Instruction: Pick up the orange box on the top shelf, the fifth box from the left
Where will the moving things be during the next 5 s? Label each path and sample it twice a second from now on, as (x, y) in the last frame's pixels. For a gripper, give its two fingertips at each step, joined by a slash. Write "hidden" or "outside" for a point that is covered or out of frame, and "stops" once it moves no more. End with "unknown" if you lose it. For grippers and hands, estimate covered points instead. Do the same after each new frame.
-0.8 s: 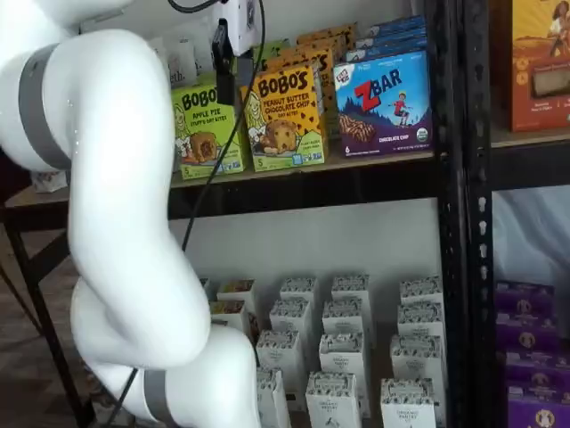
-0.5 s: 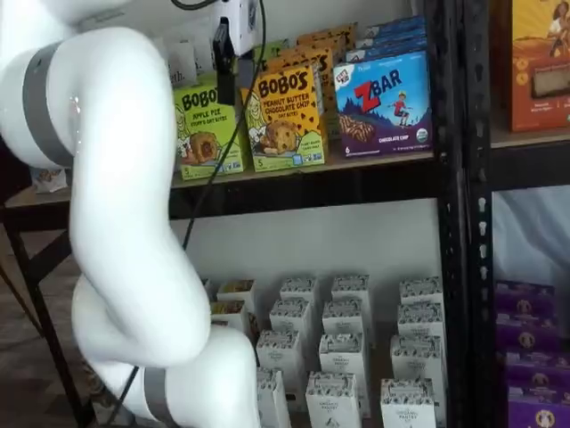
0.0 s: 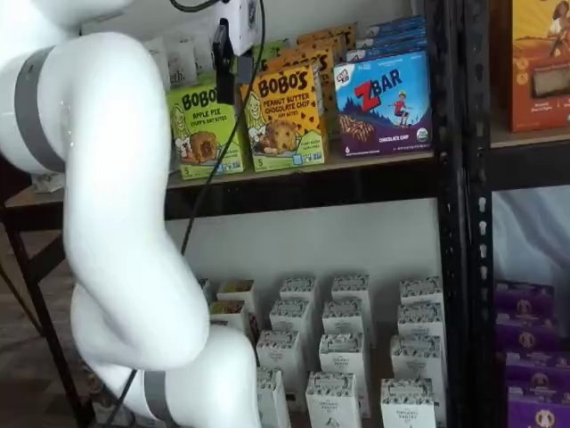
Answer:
gripper: (226, 99)/(244, 81) (228, 91)/(245, 67) (233, 83)/(250, 56) (235, 85)/(251, 57) (242, 91)/(257, 62) (248, 98)/(262, 69) (251, 104)/(264, 76) (253, 108)/(265, 82) (253, 109)/(266, 84) (254, 108)/(265, 86) (254, 106)/(263, 90)

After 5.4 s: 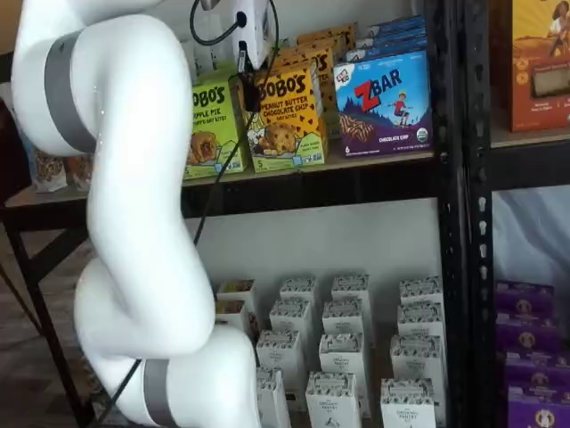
orange Bobo's peanut butter box: (285, 117) (285, 117) (285, 117) (284, 117) (283, 118) (281, 117) (274, 112) (262, 103) (256, 102) (251, 103) (246, 109)
gripper: (254, 105)/(262, 90) (255, 104)/(263, 89) (255, 104)/(261, 91) (256, 103)/(259, 97) (254, 104)/(257, 99) (253, 101)/(256, 96) (247, 96)/(250, 91) (234, 86)/(237, 82) (228, 81)/(231, 77) (222, 83)/(226, 79) (215, 90)/(219, 85)

